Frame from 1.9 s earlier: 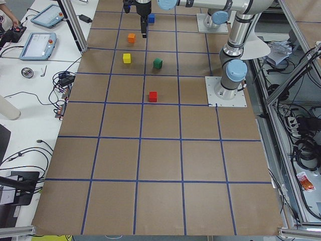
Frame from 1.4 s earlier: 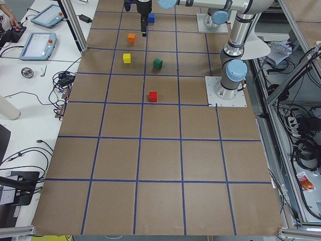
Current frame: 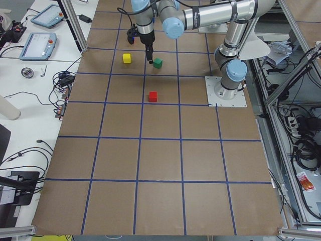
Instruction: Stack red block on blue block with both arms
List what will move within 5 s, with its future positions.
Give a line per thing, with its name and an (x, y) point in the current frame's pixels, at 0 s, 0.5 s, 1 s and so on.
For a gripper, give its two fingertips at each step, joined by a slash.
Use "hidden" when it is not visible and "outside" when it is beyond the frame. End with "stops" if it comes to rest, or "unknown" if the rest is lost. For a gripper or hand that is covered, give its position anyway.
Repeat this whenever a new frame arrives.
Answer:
red block: (153, 97) (153, 97) (153, 97) (150, 90) (145, 78) (139, 65) (138, 49) (142, 47) (145, 45) (142, 48) (141, 49)
robot's left gripper: (151, 62)/(152, 52) (150, 89)/(151, 78) (153, 99)/(155, 88) (153, 102)/(155, 93) (151, 99)/(153, 93) (140, 81)/(141, 75) (139, 50)/(140, 45) (144, 46)/(144, 41) (146, 49)/(147, 45) (144, 52)/(144, 47) (142, 49)/(143, 41)
robot's right gripper: outside outside outside outside outside outside outside outside outside outside (161, 1)/outside

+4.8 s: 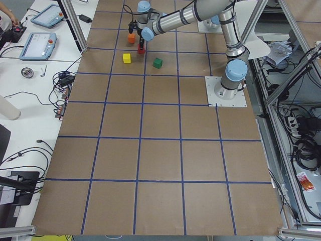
red block: (141, 49) (141, 49) (141, 49) (141, 49) (141, 49) (141, 49) (141, 49) (141, 49) (141, 48) (140, 35) (139, 21)
robot's left gripper: (142, 51)/(143, 45) (142, 43)/(143, 34) (142, 40)/(145, 31) (150, 40)/(153, 30) (148, 39)/(150, 29) stops
robot's right gripper: outside (158, 4)/outside (152, 13)/(152, 6) (149, 25)/(148, 18) (145, 34)/(144, 27) (141, 42)/(142, 35) (141, 49)/(141, 42) (142, 53)/(142, 46) (142, 52)/(143, 48) (140, 42)/(141, 38) (138, 21)/(140, 18)

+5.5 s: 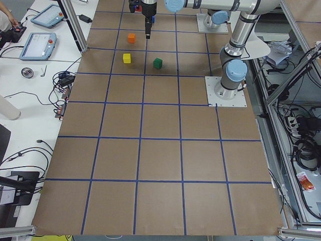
robot's right gripper: (139, 11)/(141, 7) (146, 8)/(147, 5) (152, 9)/(151, 6) (152, 13)/(151, 10) (152, 15)/(151, 11) (151, 16)/(151, 12) (152, 16)/(152, 12) (152, 16)/(152, 13) (152, 17)/(152, 13) (152, 16)/(152, 10) (151, 8)/(152, 2)

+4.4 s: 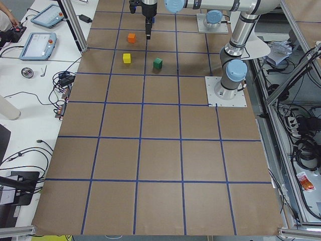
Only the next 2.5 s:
robot's right gripper: (152, 17)/(152, 11) (151, 11)/(151, 5) outside outside outside outside

